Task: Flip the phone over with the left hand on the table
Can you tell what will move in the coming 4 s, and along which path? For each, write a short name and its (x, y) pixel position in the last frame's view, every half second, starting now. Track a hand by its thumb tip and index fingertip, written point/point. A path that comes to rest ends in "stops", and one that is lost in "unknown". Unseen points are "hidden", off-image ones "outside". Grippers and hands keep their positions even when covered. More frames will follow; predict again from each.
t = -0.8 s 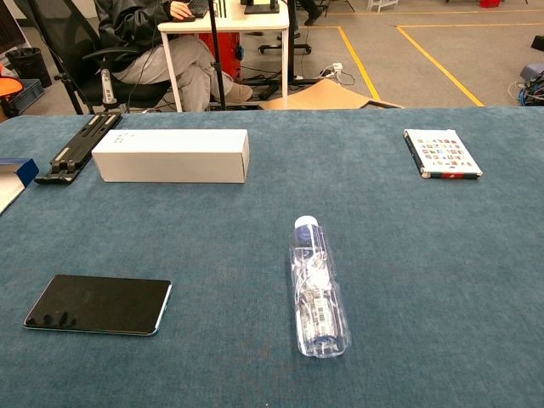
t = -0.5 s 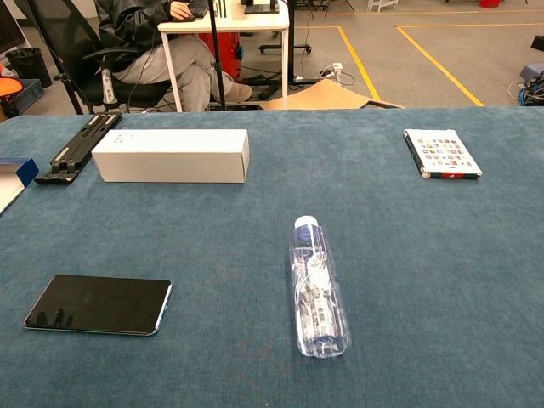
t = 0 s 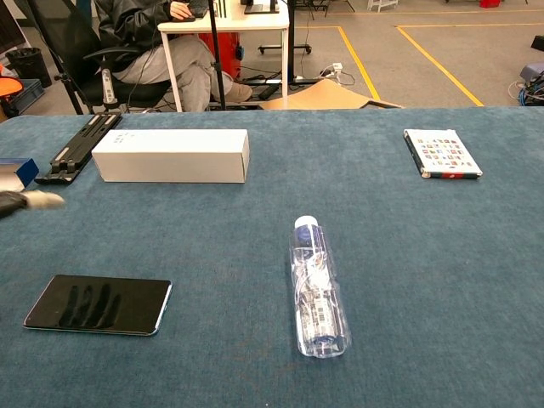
light blue smartphone: (100, 304) (100, 304) (100, 304) (100, 304) (99, 297) (101, 283) (105, 271) (118, 260) (126, 256)
five-fingered robot hand: (0, 306)/(65, 201) (62, 337)/(125, 233) (82, 342)/(142, 240) (85, 342)/(142, 253) (85, 327)/(133, 267) (86, 301)/(123, 272) (89, 276)/(120, 266) (104, 225)/(134, 225) (110, 194)/(140, 141)

